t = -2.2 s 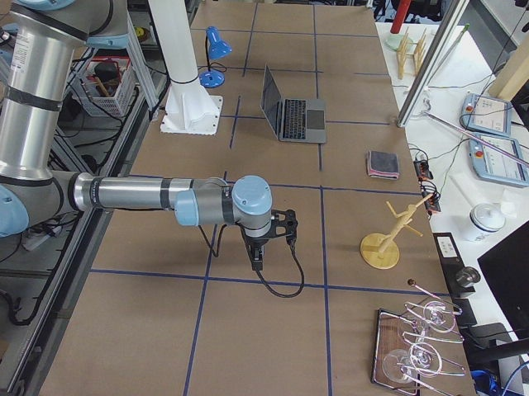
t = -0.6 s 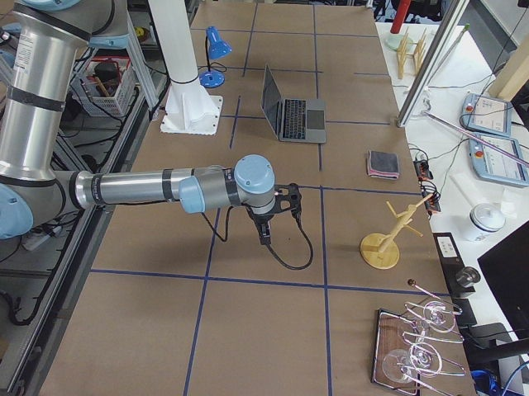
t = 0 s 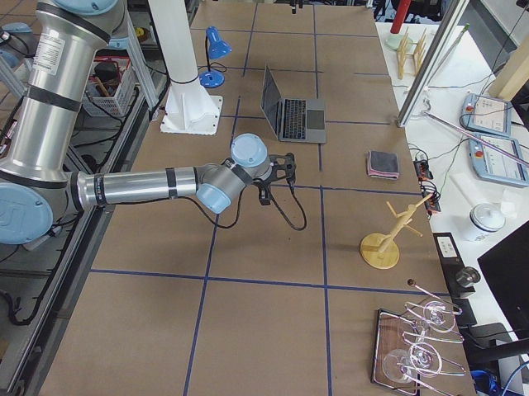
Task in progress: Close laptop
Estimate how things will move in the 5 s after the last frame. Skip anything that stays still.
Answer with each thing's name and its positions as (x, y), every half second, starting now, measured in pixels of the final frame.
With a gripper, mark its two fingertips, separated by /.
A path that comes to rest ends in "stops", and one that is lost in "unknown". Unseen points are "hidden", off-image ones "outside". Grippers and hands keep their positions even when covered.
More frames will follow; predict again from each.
robot's left gripper: (299, 16)/(293, 21) (282, 38)/(277, 39) (267, 54)/(263, 53) (258, 71)/(256, 70) (255, 79)/(255, 79) (255, 82)/(255, 82) (261, 79)/(261, 79) (270, 76)/(270, 76) (277, 74)/(277, 74) (278, 75)/(278, 75) (281, 77)/(281, 77)
robot's right gripper: (267, 174)/(268, 199) (257, 148)/(258, 171) (242, 130)/(242, 150) (239, 116)/(238, 126) (239, 106)/(239, 106) (244, 105)/(244, 105) (254, 107)/(254, 107) (260, 105)/(260, 105) (269, 102)/(269, 102) (282, 103)/(282, 103) (289, 106)/(289, 106)

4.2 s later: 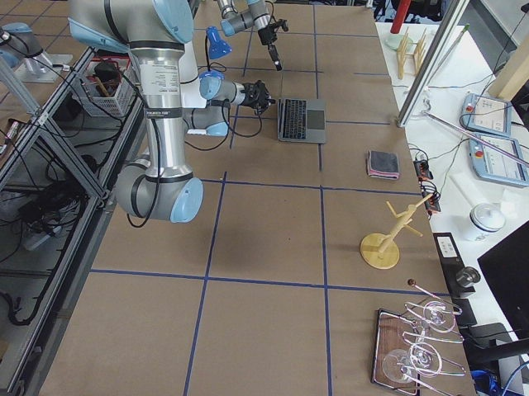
robot's left gripper: (278, 74)/(278, 74) (279, 75)/(279, 75) (285, 79)/(284, 79) (294, 84)/(294, 84) (301, 92)/(301, 92) (302, 100)/(302, 100) (299, 99)/(299, 99) (292, 78)/(294, 83) (287, 48)/(285, 57) (298, 16)/(293, 24) outside/(292, 6)
robot's right gripper: (274, 102)/(274, 102) (285, 104)/(285, 104) (291, 105)/(291, 105) (294, 109)/(294, 109) (300, 117)/(300, 117) (300, 130)/(300, 130) (301, 128)/(299, 134) (299, 123)/(295, 138) (297, 148)/(298, 165) (292, 190)/(299, 211) (271, 228)/(278, 253)

